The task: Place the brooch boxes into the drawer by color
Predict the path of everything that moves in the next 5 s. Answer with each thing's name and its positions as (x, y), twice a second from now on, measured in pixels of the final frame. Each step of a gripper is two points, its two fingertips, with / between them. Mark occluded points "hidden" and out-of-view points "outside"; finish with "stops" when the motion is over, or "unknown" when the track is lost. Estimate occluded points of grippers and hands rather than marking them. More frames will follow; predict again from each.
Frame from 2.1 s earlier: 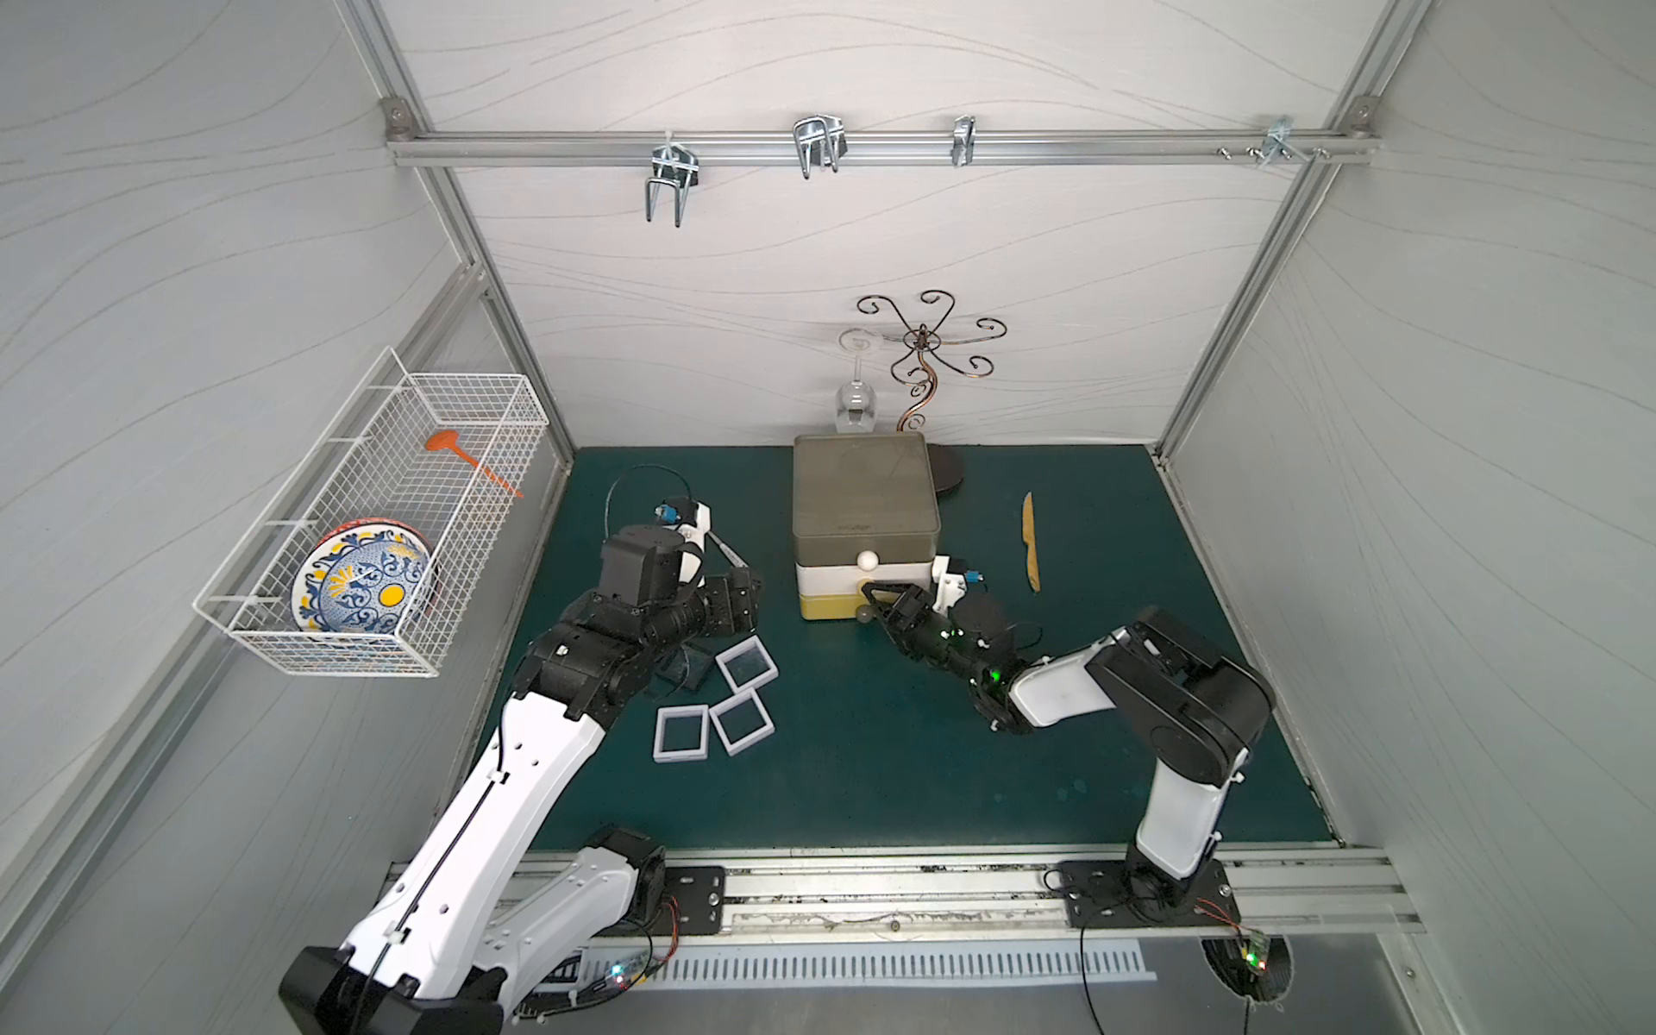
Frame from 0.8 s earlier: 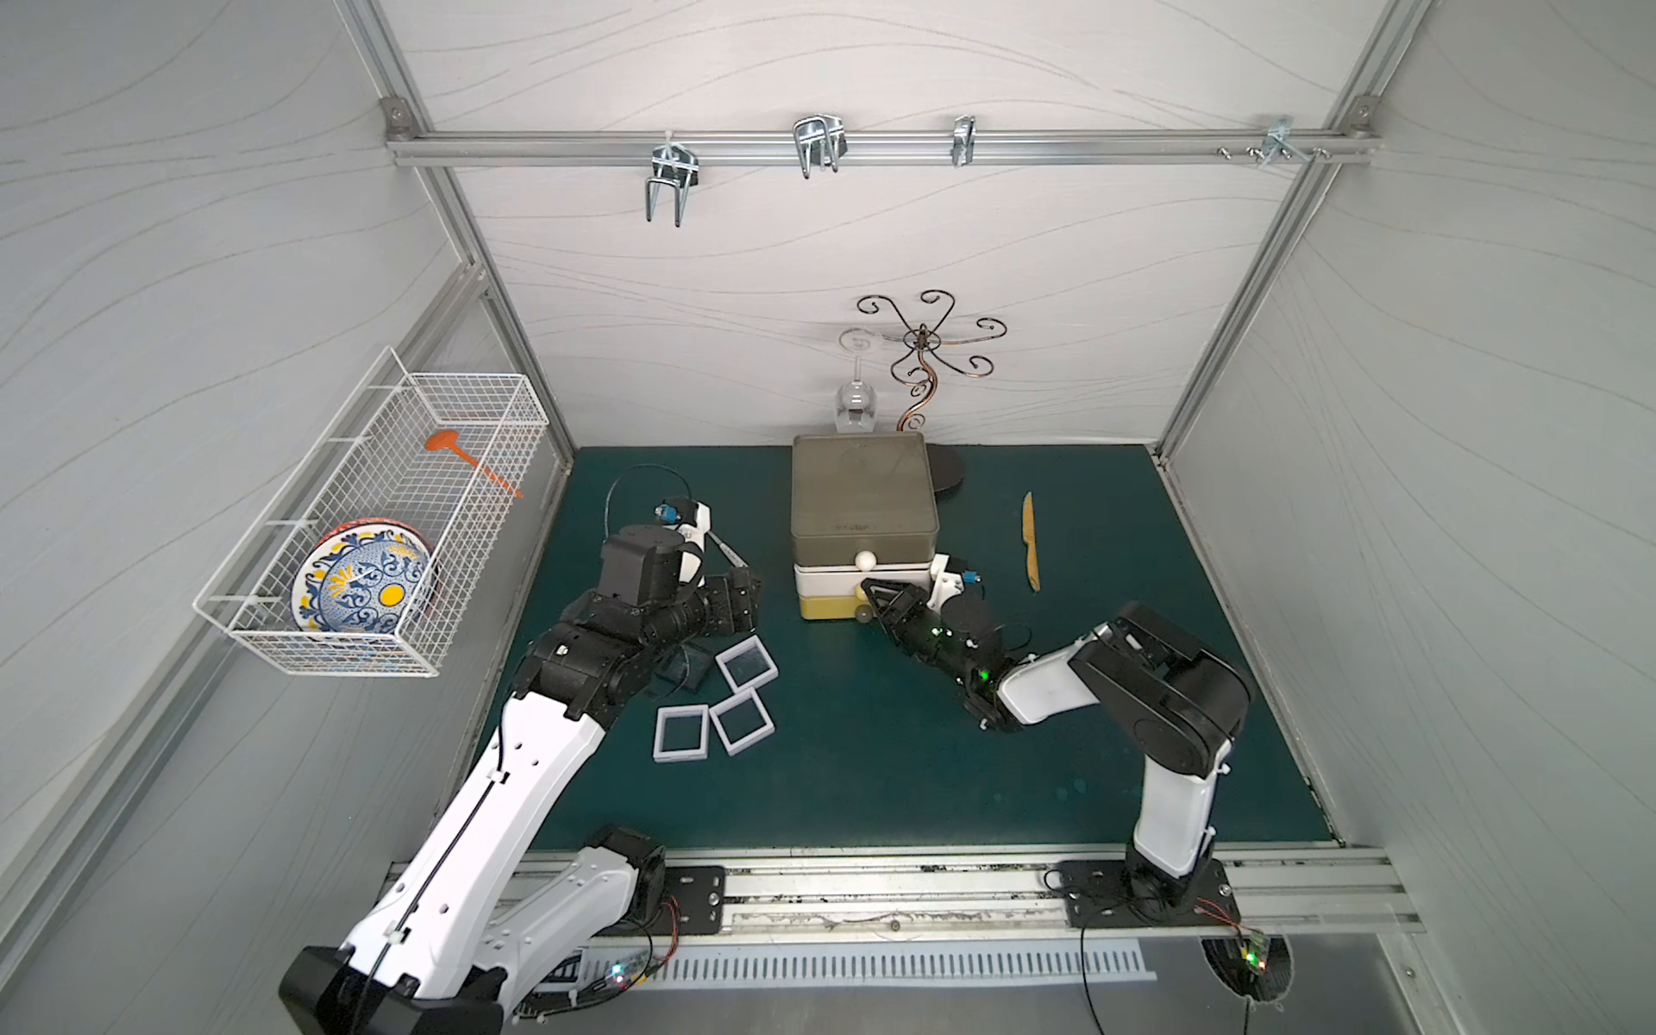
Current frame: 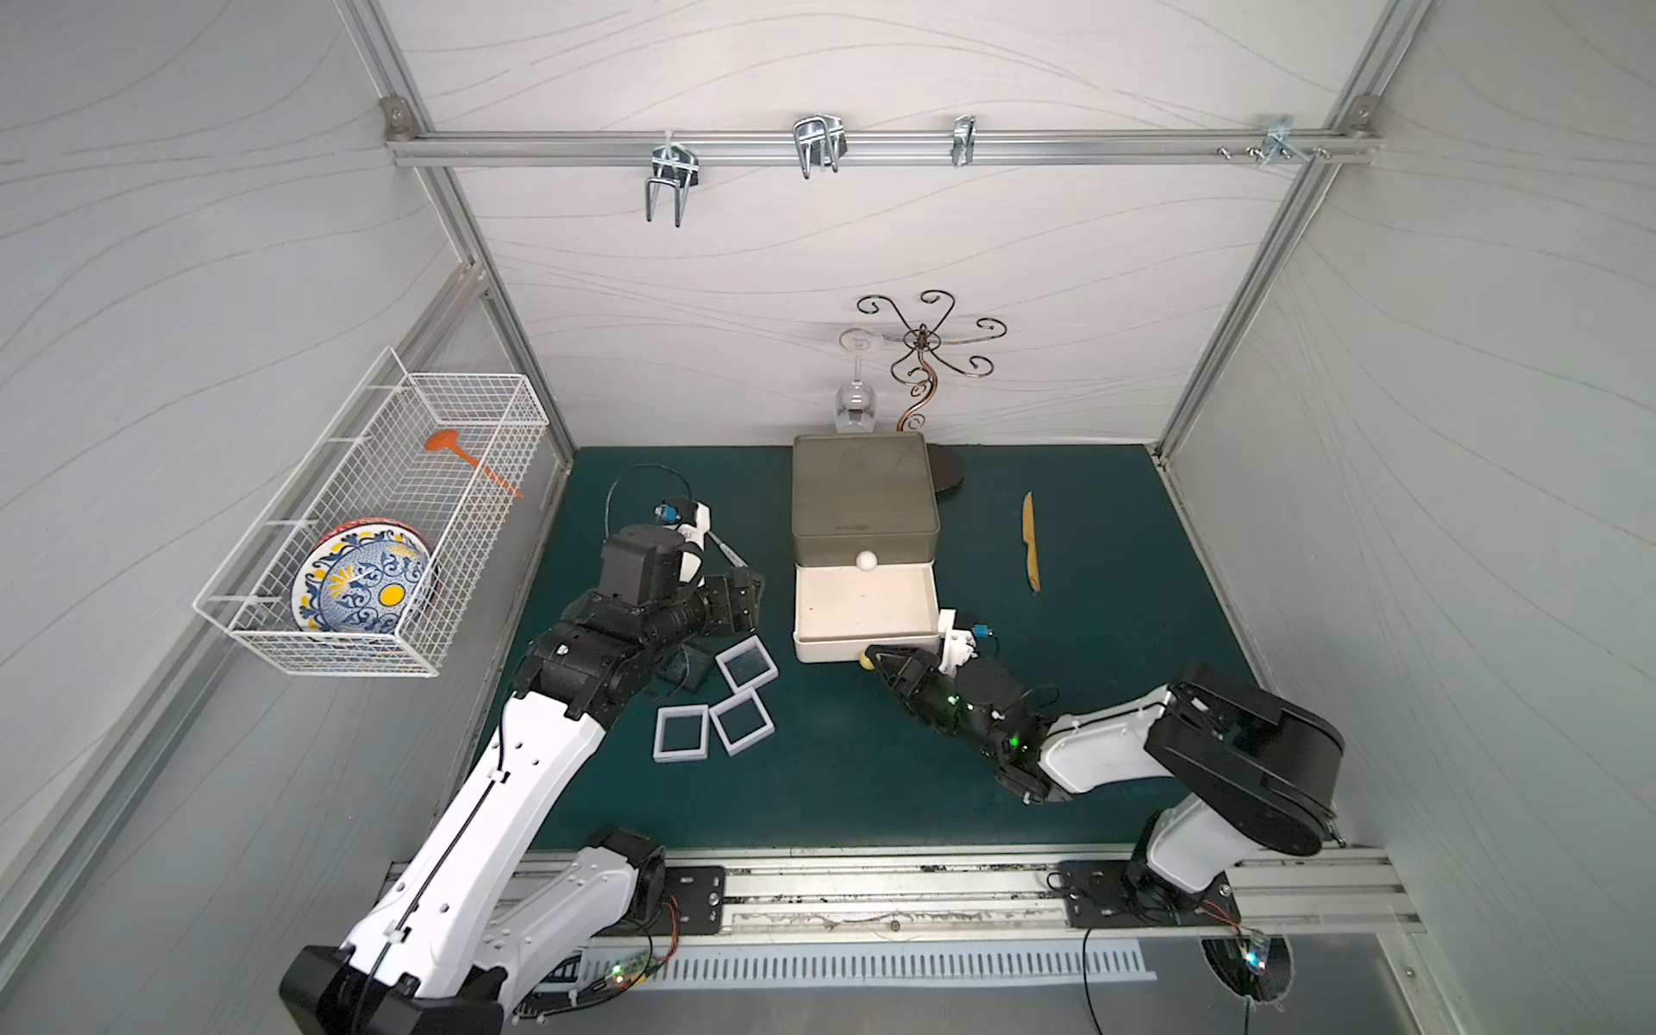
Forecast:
black square brooch box: hidden (642, 642) (642, 642) (642, 642) (642, 642) (640, 639) (656, 598) (739, 558) (804, 572) (823, 592) (831, 608)
left gripper: (761, 577)/(755, 624) (709, 564)/(717, 616) (673, 566)/(684, 606) (640, 571)/(653, 603) (633, 594)/(643, 627) (634, 612)/(640, 635) (649, 581)/(653, 598) (727, 547)/(728, 564) (788, 566)/(788, 581) (807, 585)/(807, 601) (820, 580)/(817, 612)
right gripper: (869, 652)/(867, 665) (864, 662)/(864, 681) (938, 595)/(945, 633) (996, 547)/(1009, 599) (996, 562)/(1011, 610) stops

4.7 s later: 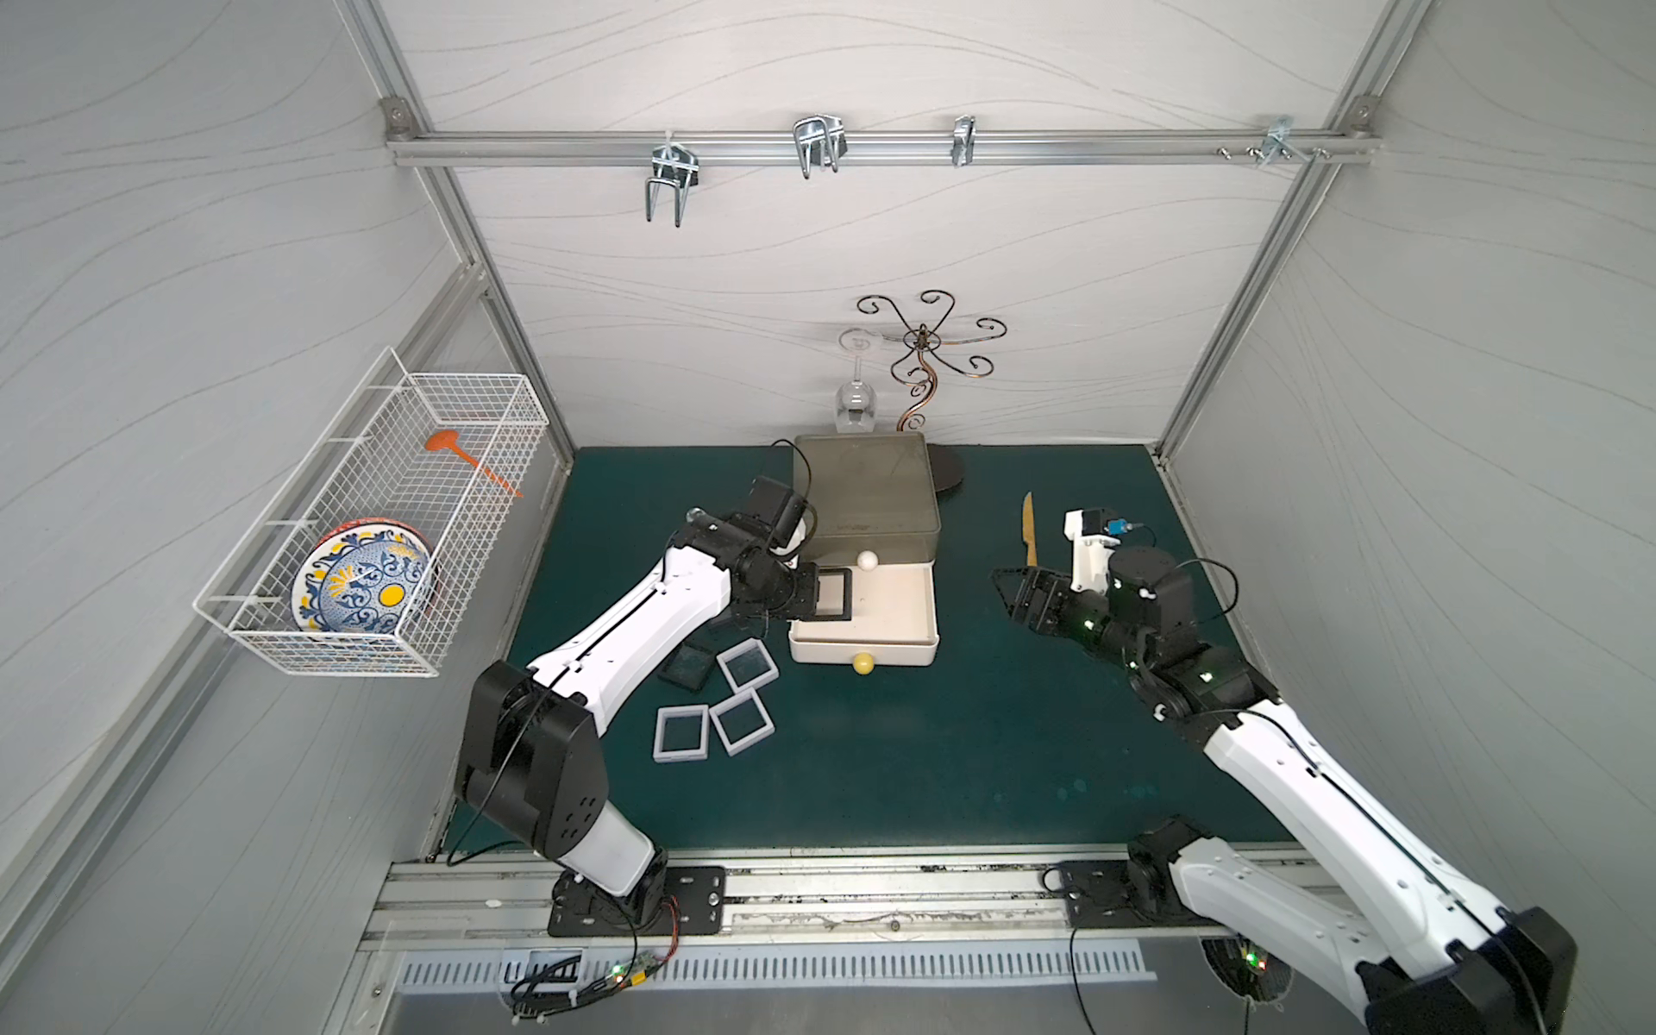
black square brooch box: (686, 665) (686, 665) (686, 665) (686, 665) (686, 665) (686, 665) (694, 670) (694, 662) (720, 621) (783, 616) (820, 613)
left gripper: (812, 587)/(812, 603) (825, 574)/(820, 618) (787, 567)/(784, 611) (713, 581)/(719, 622) (688, 606)/(694, 646) (688, 624)/(686, 665) (686, 649)/(680, 665) (688, 644)/(683, 660) (711, 601)/(706, 617) (769, 593)/(766, 608) (803, 584)/(800, 604)
right gripper: (996, 572)/(1012, 616) (996, 572)/(1012, 616) (999, 574)/(1012, 621) (986, 584)/(999, 628) (975, 590)/(991, 632) stops

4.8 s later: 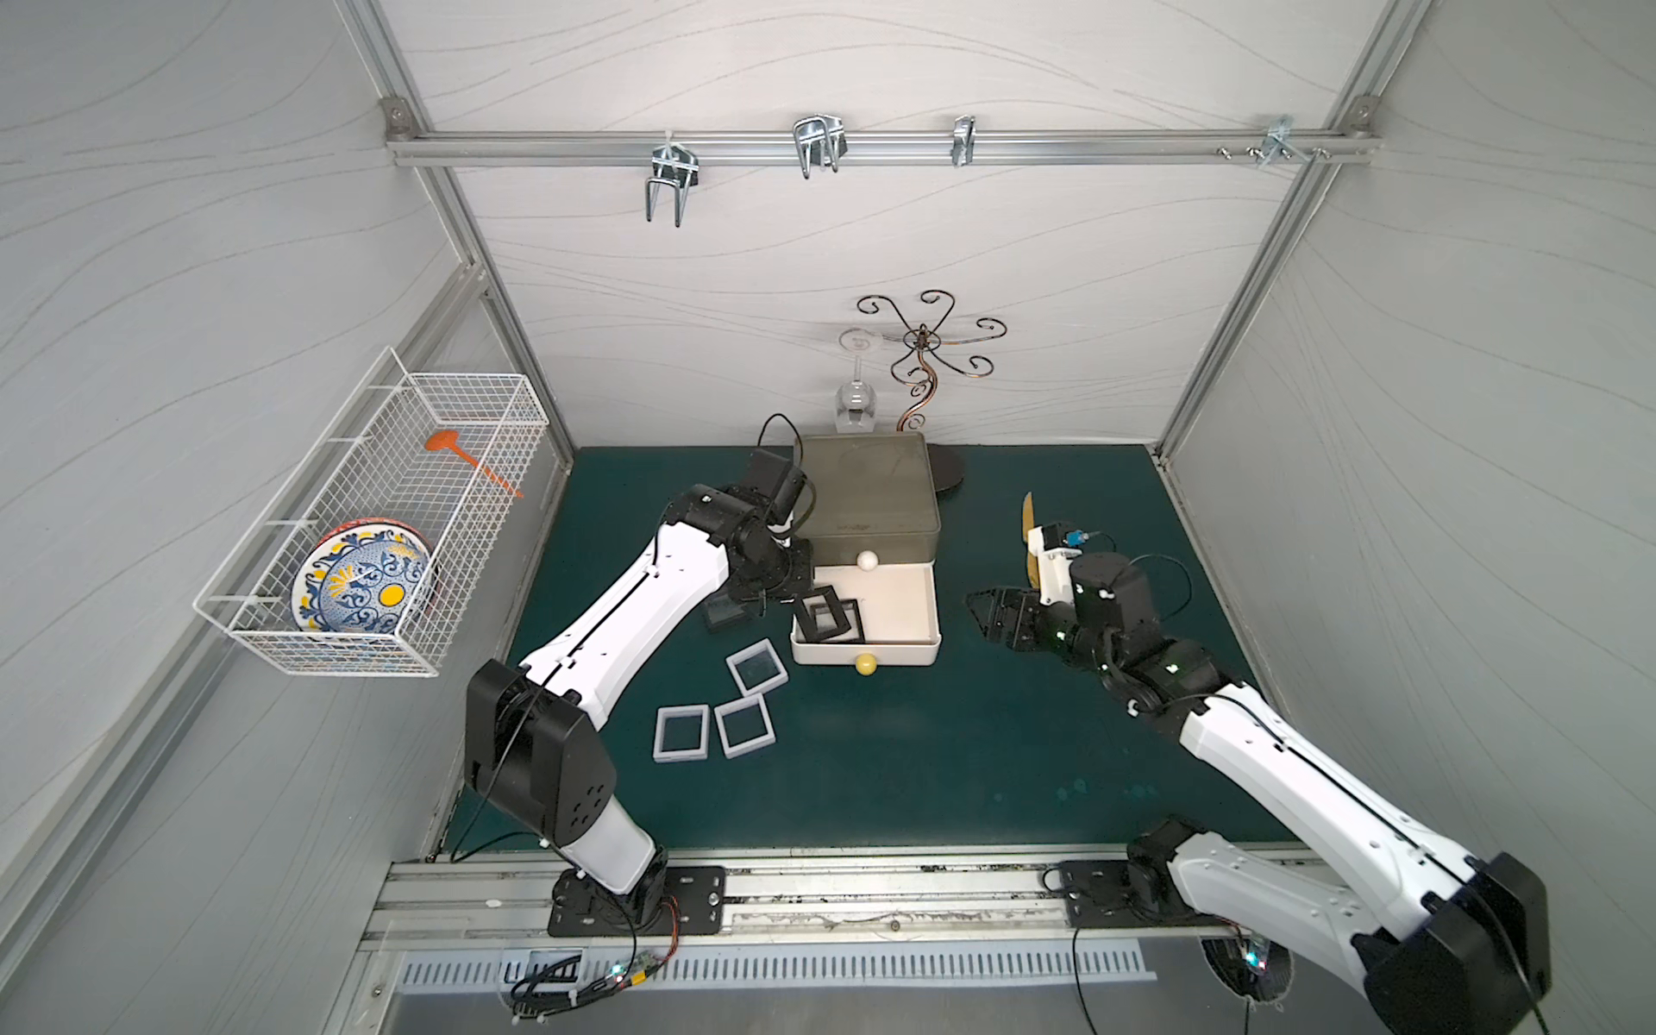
black square brooch box: (722, 605) (722, 605) (722, 605) (722, 605) (722, 605) (722, 605) (722, 605) (722, 605) (722, 605) (744, 552) (823, 549)
left gripper: (805, 587)/(802, 603) (800, 579)/(797, 605) (801, 571)/(799, 605) (812, 564)/(810, 603) (701, 538)/(706, 574) (709, 556)/(713, 592) (715, 571)/(716, 607) (717, 583)/(714, 612) (714, 595)/(714, 611) (731, 542)/(731, 557) (809, 537)/(807, 553)

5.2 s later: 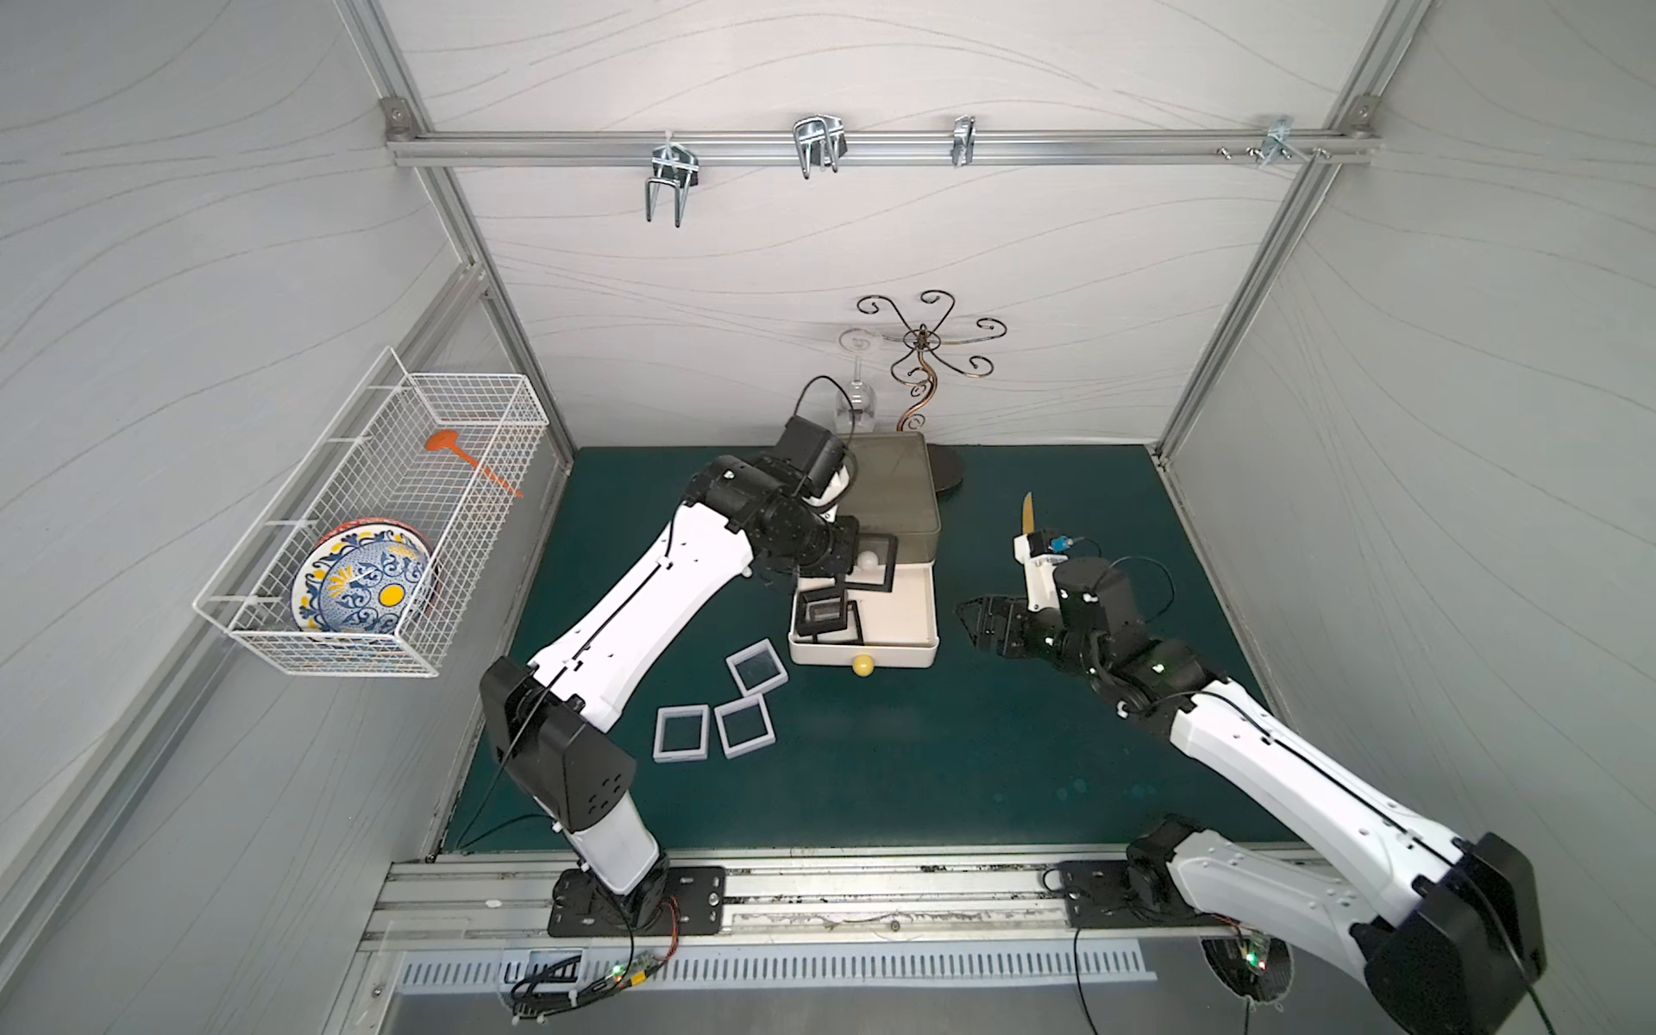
black square brooch box: (836, 621) (836, 621) (836, 621) (836, 621) (836, 621) (836, 621) (842, 618) (841, 603) (841, 589) stops
black square brooch box: (823, 611) (823, 611) (823, 611) (823, 611) (823, 611) (823, 611) (828, 608) (827, 593) (829, 580) stops
black square brooch box: (869, 561) (887, 590) (890, 602) (893, 613) (895, 619) (895, 621) (898, 613) (897, 596) (897, 581) stops
left gripper: (856, 549)/(854, 564) (880, 572)/(875, 587) (885, 585)/(880, 600) (890, 598)/(885, 613) (896, 583)/(887, 617) (833, 561)/(825, 604) (755, 571)/(753, 617) (728, 589)/(728, 634) stops
right gripper: (957, 605)/(976, 644) (957, 608)/(976, 647) (960, 612)/(977, 651) (963, 616)/(978, 655) (953, 632)/(974, 668) (931, 653)/(956, 687) (911, 653)/(934, 687) (896, 631)/(915, 665) (892, 613)/(907, 647) (930, 607)/(946, 643) (960, 608)/(978, 637)

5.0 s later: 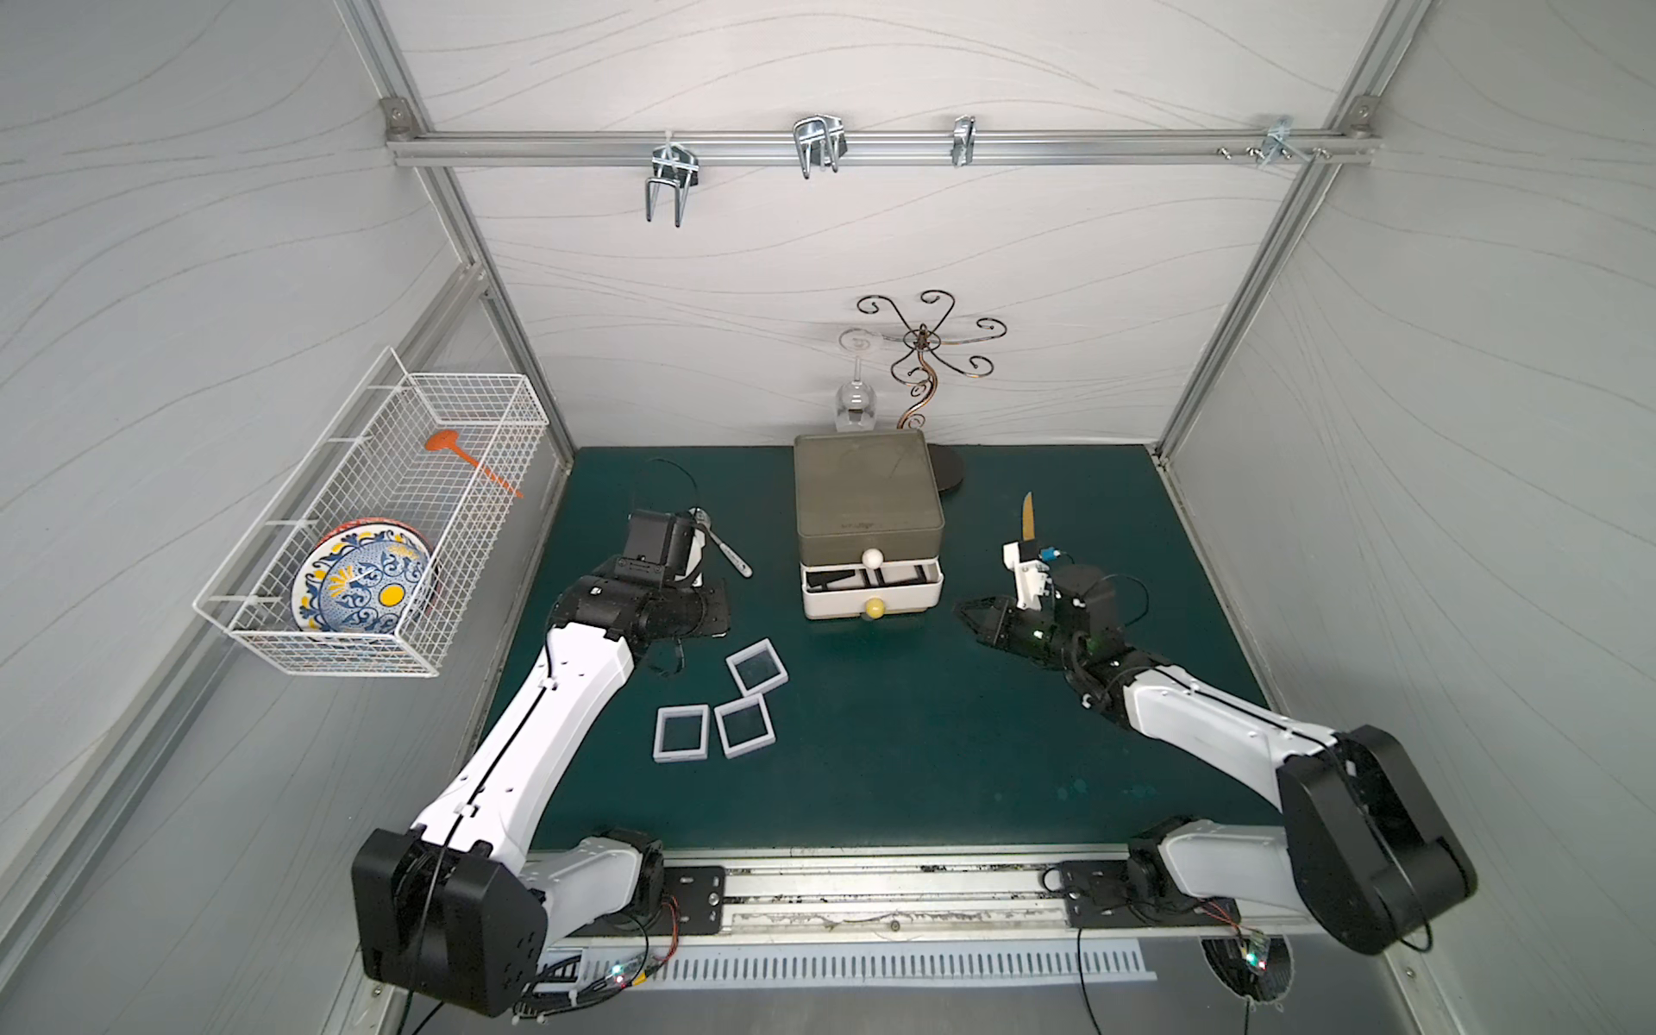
right gripper: (960, 608)/(978, 637) (929, 590)/(947, 608) (911, 585)/(926, 603) (894, 638)/(909, 659) (873, 622)/(886, 642) (866, 605)/(874, 628) (867, 600)/(869, 621) (867, 605)/(867, 618) (864, 611)/(864, 624) (864, 657)/(864, 669) (874, 694)/(883, 715)

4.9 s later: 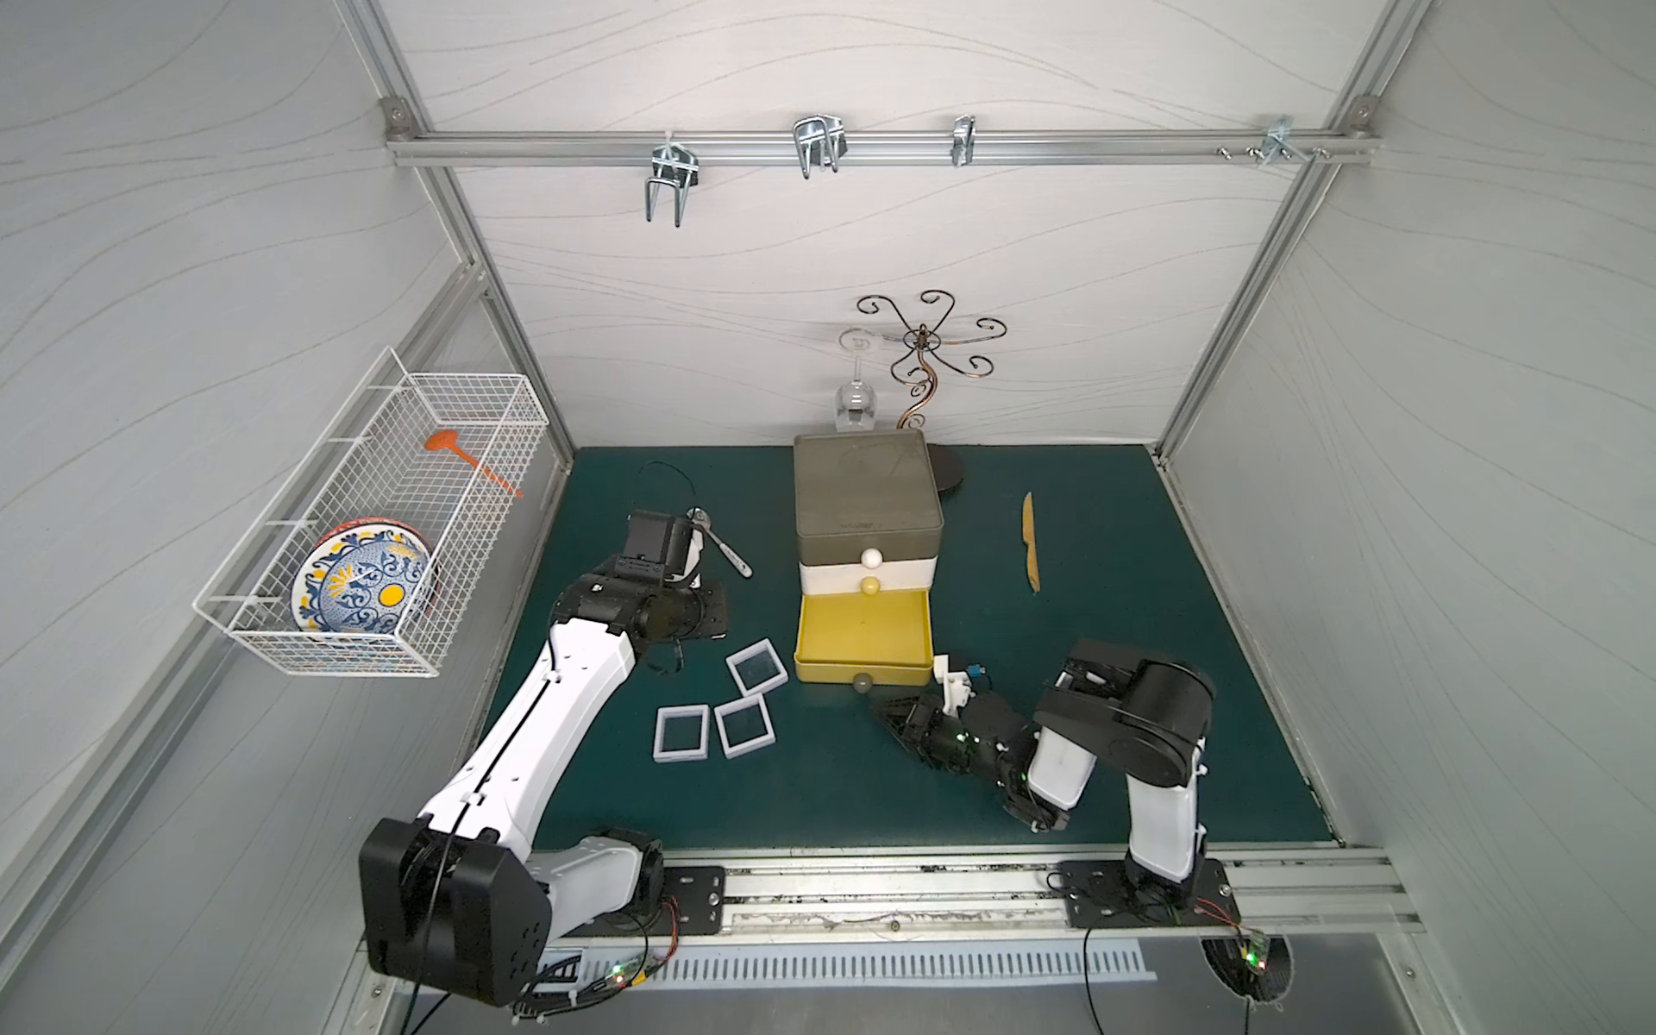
white square brooch box: (755, 668) (755, 668) (755, 668) (755, 668) (755, 668) (755, 668) (755, 668) (755, 668) (755, 668) (758, 668) (787, 595)
left gripper: (724, 590)/(724, 634) (722, 595)/(724, 639) (722, 593)/(724, 639) (722, 595)/(724, 641) (722, 595)/(724, 642) (722, 595)/(724, 642) (726, 600)/(729, 646) (736, 607)/(739, 651) (751, 622)/(749, 661) (752, 642)/(747, 658) (776, 577)/(774, 593)
right gripper: (872, 696)/(880, 717) (887, 678)/(903, 704) (947, 618)/(963, 644) (917, 636)/(926, 657) (917, 639)/(925, 662) (923, 643)/(928, 664) (915, 640)/(922, 665) (925, 619)/(941, 647) (944, 618)/(962, 647) stops

